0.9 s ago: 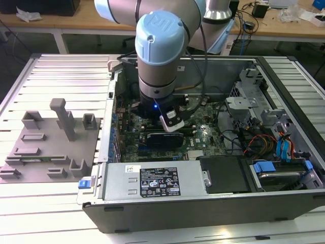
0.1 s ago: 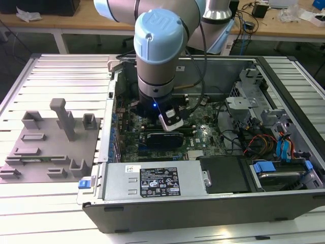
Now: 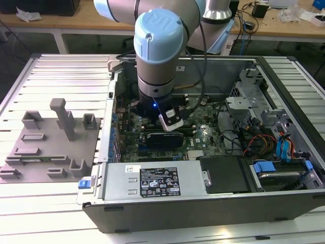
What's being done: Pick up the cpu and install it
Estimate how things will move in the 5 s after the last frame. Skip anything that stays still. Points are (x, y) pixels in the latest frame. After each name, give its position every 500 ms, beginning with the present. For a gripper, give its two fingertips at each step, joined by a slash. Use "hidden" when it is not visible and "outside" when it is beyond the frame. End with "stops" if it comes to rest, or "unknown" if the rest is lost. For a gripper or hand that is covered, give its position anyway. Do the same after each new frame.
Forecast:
gripper: (154, 122)/(154, 122) (154, 120)/(154, 120) (154, 122)/(154, 122) (159, 121)/(159, 121) (165, 121)/(164, 121) (165, 118)/(165, 118) (165, 116)/(165, 116) (170, 116)/(169, 116) (171, 113)/(171, 113) stops

